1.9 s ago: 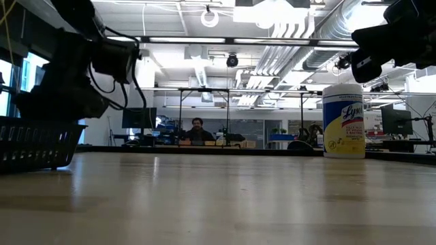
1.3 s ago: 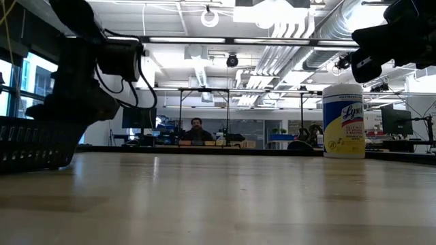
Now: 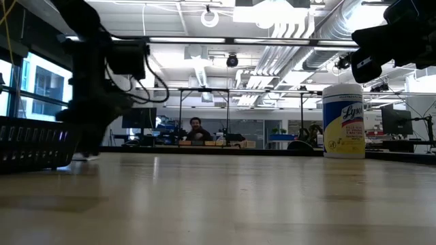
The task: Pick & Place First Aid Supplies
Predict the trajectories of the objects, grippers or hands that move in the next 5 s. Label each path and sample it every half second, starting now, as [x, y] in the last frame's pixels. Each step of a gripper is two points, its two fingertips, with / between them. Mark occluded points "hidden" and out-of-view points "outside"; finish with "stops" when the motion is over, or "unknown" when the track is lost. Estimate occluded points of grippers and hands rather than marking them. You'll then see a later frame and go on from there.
small white flat packet: [82, 158] [88, 159] [88, 159] [88, 159] [91, 159] [91, 159] [62, 142] [26, 121] hidden hidden hidden
robot's left gripper: [77, 157]/[85, 156] [108, 148]/[115, 147] [97, 152]/[103, 152] [94, 152]/[91, 153] [101, 156]/[97, 159] [95, 163]/[95, 164] [118, 140]/[118, 140] [44, 75]/[44, 75] [24, 120]/[24, 120] [33, 115]/[22, 108] [107, 80]/[99, 69]

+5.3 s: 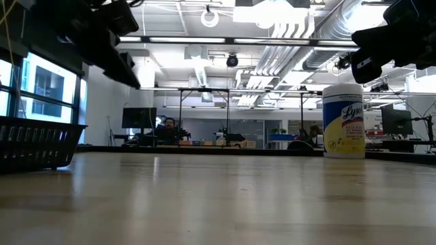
robot's left gripper: [133, 86]/[125, 78] [137, 65]/[129, 59] [121, 56]/[115, 50] [118, 66]/[113, 60] [119, 71]/[116, 65] stops
robot's right gripper: [353, 36]/[353, 37] [353, 36]/[353, 37] [353, 37]/[353, 37] [353, 36]/[353, 37] [353, 27]/[353, 28] [343, 40]/[342, 41] [330, 60]/[330, 60] [328, 62]/[328, 62] [330, 59]/[329, 60] [338, 61]/[338, 62] [337, 62]/[337, 63]

